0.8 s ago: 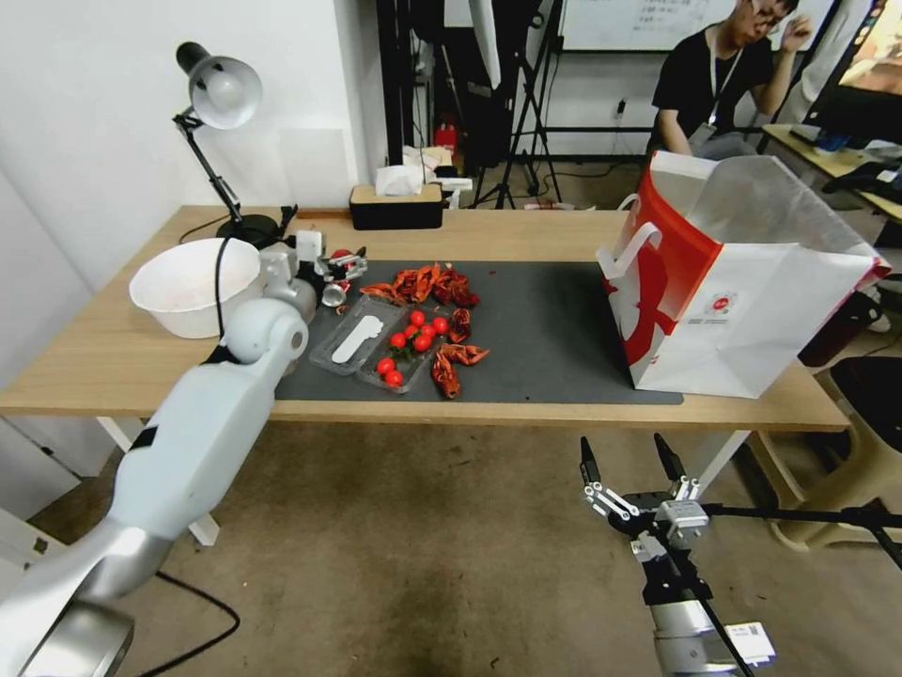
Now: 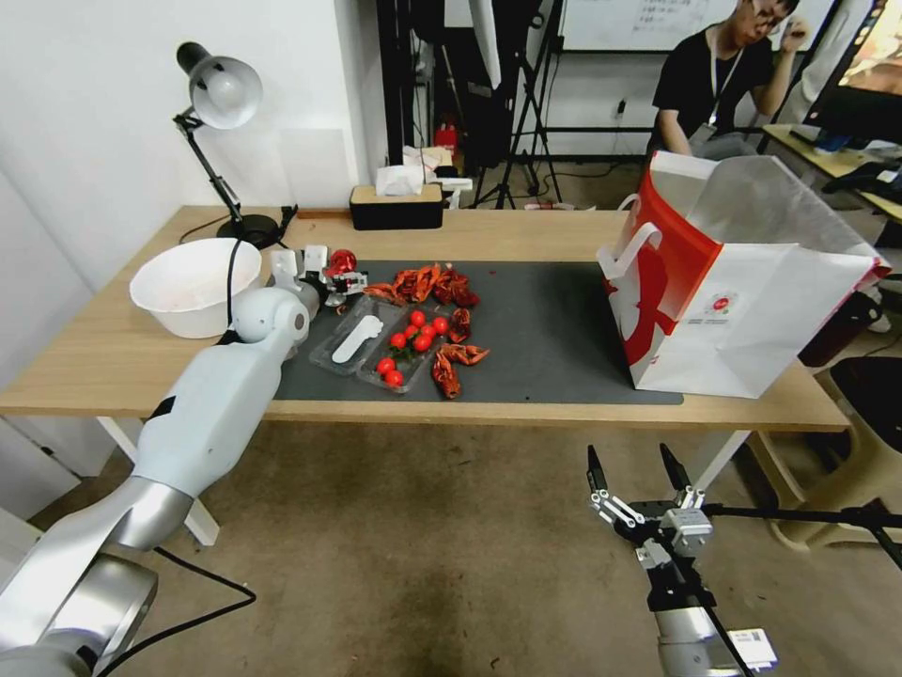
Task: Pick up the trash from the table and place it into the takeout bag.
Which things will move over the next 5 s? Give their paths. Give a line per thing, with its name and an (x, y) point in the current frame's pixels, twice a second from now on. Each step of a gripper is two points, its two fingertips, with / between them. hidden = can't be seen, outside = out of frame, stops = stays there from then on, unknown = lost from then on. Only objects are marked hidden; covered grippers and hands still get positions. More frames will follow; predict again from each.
crushed red can: (338, 276) (337, 275) (382, 229) (430, 180) (575, 155) (727, 142) (769, 158) hidden hidden hidden hidden
robot's left gripper: (320, 271)/(366, 271) (320, 283)/(357, 279) (322, 262)/(344, 259) (363, 221)/(383, 221) (539, 151)/(562, 161) (705, 146)/(732, 166) (736, 165)/(766, 193) (688, 157)/(742, 203) (535, 172)/(590, 199) (444, 195)/(500, 212) (317, 302)/(376, 307)

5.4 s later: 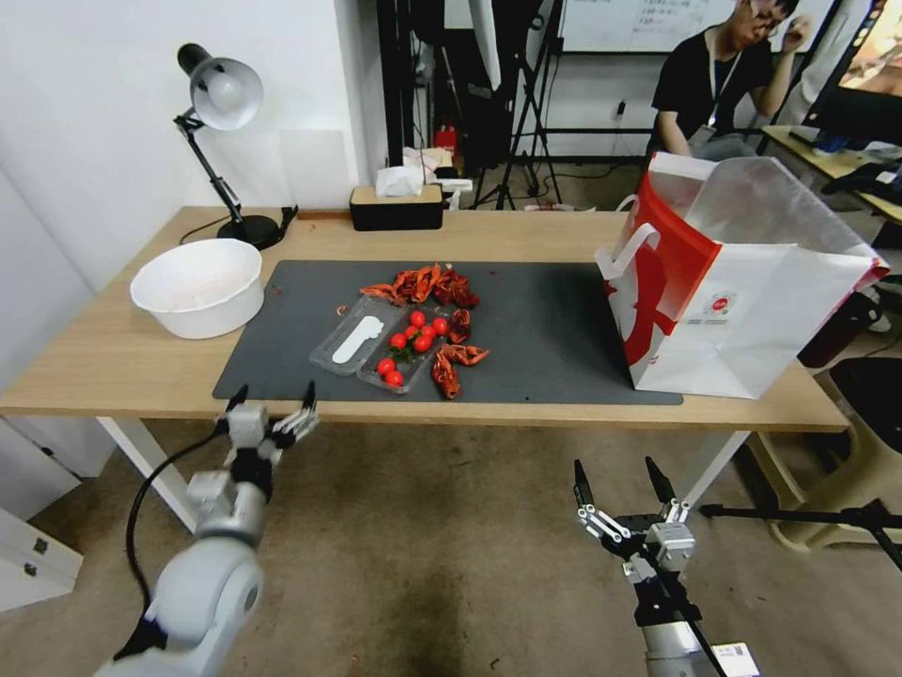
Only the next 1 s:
robot's left gripper: (251, 382)/(314, 379) (242, 422)/(309, 419) (232, 418)/(299, 414)
robot's right gripper: (649, 457)/(580, 460) (646, 441)/(576, 448) (643, 436)/(576, 441)

